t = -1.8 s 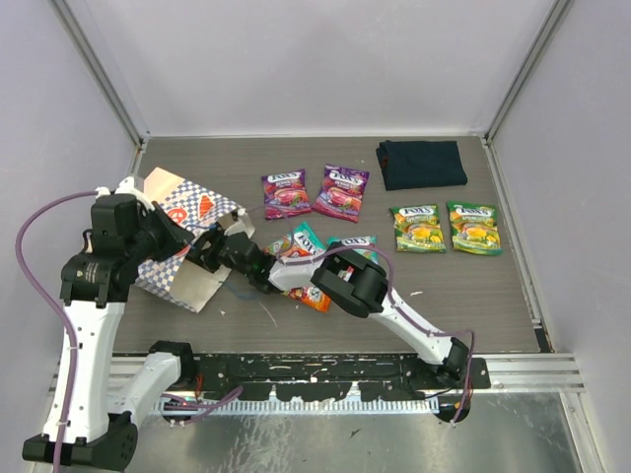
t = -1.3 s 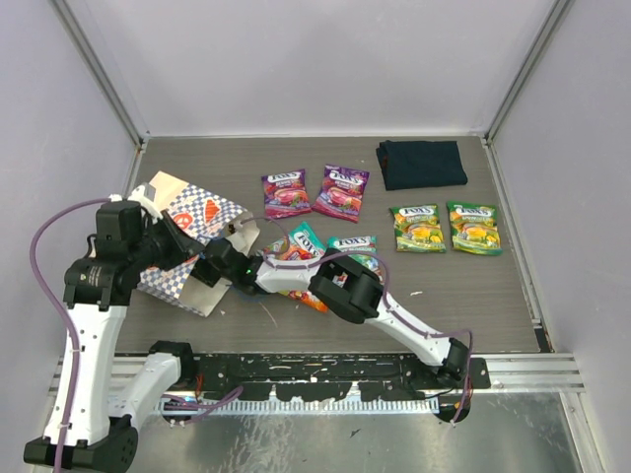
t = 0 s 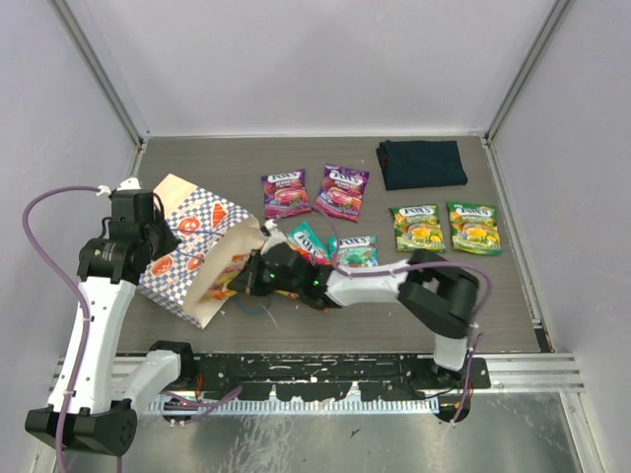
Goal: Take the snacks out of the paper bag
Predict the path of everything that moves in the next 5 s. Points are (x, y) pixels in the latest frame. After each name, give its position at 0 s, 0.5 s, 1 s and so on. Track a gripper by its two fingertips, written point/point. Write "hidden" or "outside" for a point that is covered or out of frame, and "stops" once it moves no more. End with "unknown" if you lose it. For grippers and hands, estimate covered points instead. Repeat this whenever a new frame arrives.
blue checkered paper bag: (196, 250) (179, 247) (175, 246) (173, 239) (168, 225) (168, 228) stops
orange Fox's candy packet: (227, 277) (282, 270) (324, 270) (342, 267) stops
robot's left gripper: (170, 240)/(171, 240) (162, 234)/(164, 233) (161, 233)/(163, 232) (150, 212)/(152, 212) (123, 178)/(124, 177) (121, 176)/(123, 176) stops
robot's right gripper: (229, 283)/(230, 283) (297, 267)/(297, 267) (338, 295)/(339, 295) (347, 263)/(379, 262) (271, 259)/(297, 248) (234, 249)/(257, 239) (237, 256)/(257, 248) (245, 230)/(265, 221) (253, 248)/(267, 244) (247, 249)/(254, 247) (248, 251)/(259, 249)

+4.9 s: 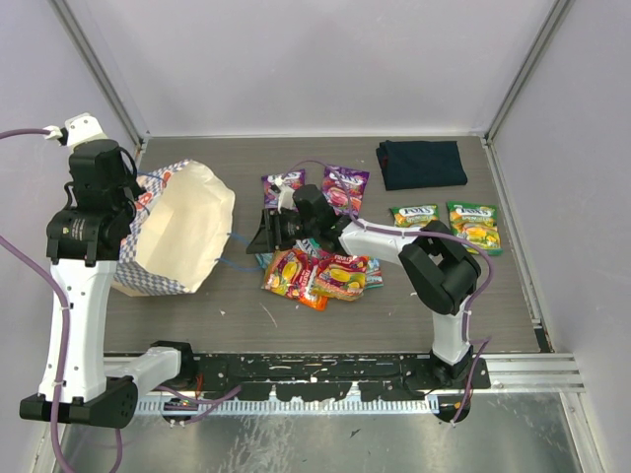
blue checkered paper bag: (169, 230) (169, 230) (167, 226) (173, 215) (181, 206) (185, 203) (187, 203) (188, 203) (188, 202) (181, 195) (159, 184)
robot's left gripper: (118, 180)/(120, 179) (118, 180)/(120, 179) (122, 177)/(123, 176) (121, 165)/(122, 164) (118, 152)/(120, 152) (98, 138)/(141, 123) (161, 193)/(195, 189) (187, 197)/(221, 197) (190, 207)/(213, 208) (197, 197)/(198, 197) (172, 184)/(173, 184)
robot's right gripper: (247, 251)/(259, 249) (249, 256)/(258, 254) (254, 258)/(254, 258) (224, 185)/(225, 185) (221, 181)/(223, 181) (263, 164)/(284, 161) (328, 170)/(351, 171) (331, 262)/(355, 259) (337, 283)/(360, 276) (329, 288)/(349, 283) (324, 296)/(342, 288)

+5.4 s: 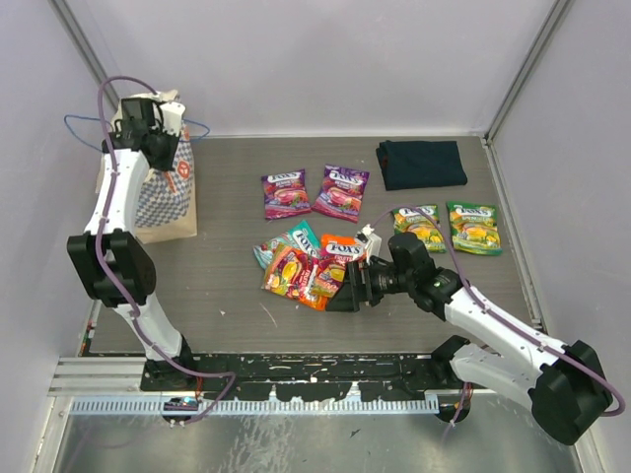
blue checkered paper bag: (149, 169) (140, 148) (137, 143) stops
robot's left gripper: (168, 164)/(169, 165) (158, 146)/(159, 147) (154, 143)/(155, 143) (134, 137)/(153, 147) (128, 103)/(164, 123) (149, 99)/(191, 111) (264, 202)/(294, 217) (229, 239)/(262, 243) (222, 259)/(255, 260) (244, 253)/(275, 254) (285, 243)/(300, 267)
robot's right gripper: (327, 307)/(343, 299) (330, 314)/(347, 305) (330, 318)/(345, 308) (329, 318)/(344, 308) (328, 319)/(342, 309) (325, 318)/(341, 310) (326, 282)/(350, 273) (361, 250)/(385, 253) (352, 252)/(368, 256) (353, 256)/(359, 258) (356, 253)/(356, 253)

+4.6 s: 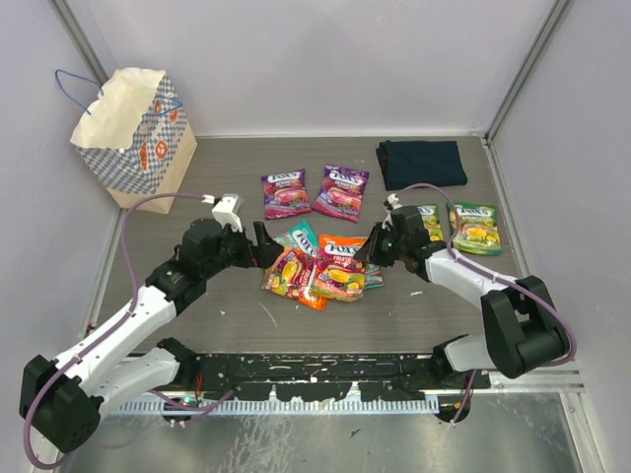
orange Fox's candy packet: (340, 267) (340, 267) (340, 267) (340, 267) (341, 268) (339, 266) (333, 263) (280, 247) (223, 238) (209, 234) (208, 234)
robot's left gripper: (253, 243)/(283, 247) (288, 245)/(301, 272) (290, 247)/(310, 251) (305, 252)/(321, 252) (318, 255)/(331, 255) (327, 254)/(328, 254) (318, 245)/(319, 245) (257, 231)/(258, 231) (198, 229)/(199, 229) (167, 210)/(203, 204) (191, 243)/(222, 233)
robot's right gripper: (355, 257)/(356, 257) (356, 252)/(357, 252) (356, 250)/(367, 253) (359, 253)/(371, 257) (357, 255)/(368, 258) (360, 257)/(362, 257) (351, 251)/(353, 252) (294, 230)/(296, 230) (232, 221)/(235, 221) (255, 198)/(278, 199) (298, 220)/(321, 218)

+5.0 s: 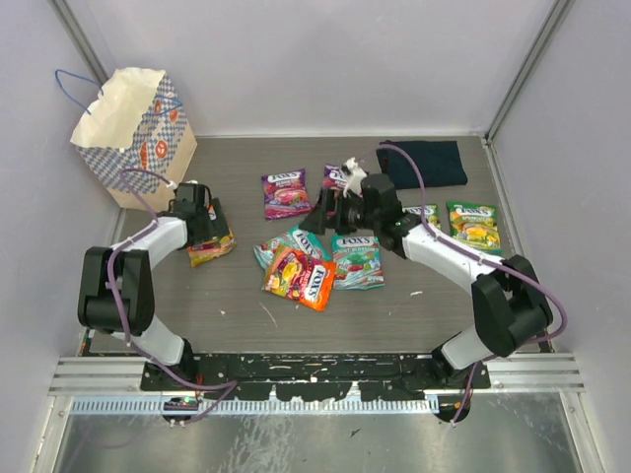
orange Fox's candy packet: (208, 234) (210, 220) (212, 211) (211, 208) stops
robot's left gripper: (192, 243)/(223, 233) (195, 224)/(226, 220) (196, 214)/(227, 216) (196, 213)/(225, 216) (195, 212)/(225, 215) (195, 212)/(225, 215) (195, 214)/(224, 216) (195, 211)/(225, 213) (196, 207)/(226, 209) (174, 176)/(210, 177) (218, 251)/(249, 249)
robot's right gripper: (300, 225)/(323, 224) (323, 250)/(347, 245) (324, 255)/(349, 250) (324, 258)/(348, 252) (323, 261)/(347, 256) (323, 263)/(345, 259) (322, 263)/(344, 259) stops

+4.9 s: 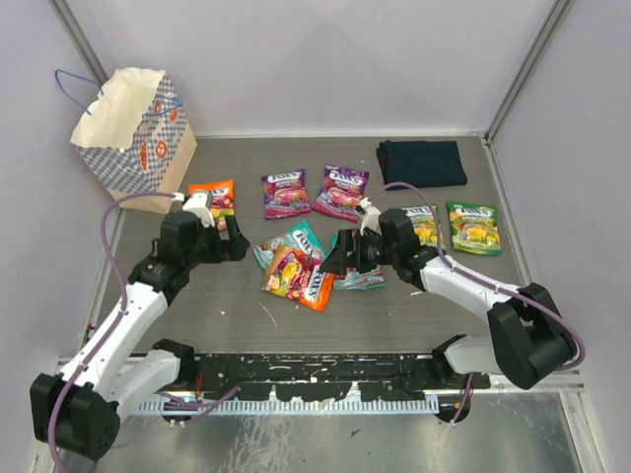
orange Fox's candy packet: (299, 278) (299, 278) (299, 278) (300, 278) (298, 278) (291, 279) (285, 283) (286, 287) (290, 290) (298, 289) (307, 287)
robot's left gripper: (215, 243)/(247, 241) (234, 280)/(261, 272) (247, 277)/(273, 269) (262, 279)/(278, 275) (271, 277)/(273, 276) (259, 277)/(260, 277) (255, 284)/(255, 284) (254, 288)/(254, 288) (236, 283)/(262, 278) (238, 213)/(271, 224) (259, 193)/(270, 223)
robot's right gripper: (321, 267)/(342, 263) (322, 270)/(345, 268) (322, 268)/(344, 267) (328, 268)/(339, 268) (334, 270)/(345, 270) (325, 278)/(336, 277) (306, 294)/(317, 294) (301, 292)/(305, 292) (312, 288)/(312, 288) (299, 276)/(299, 276) (310, 285)/(310, 285)

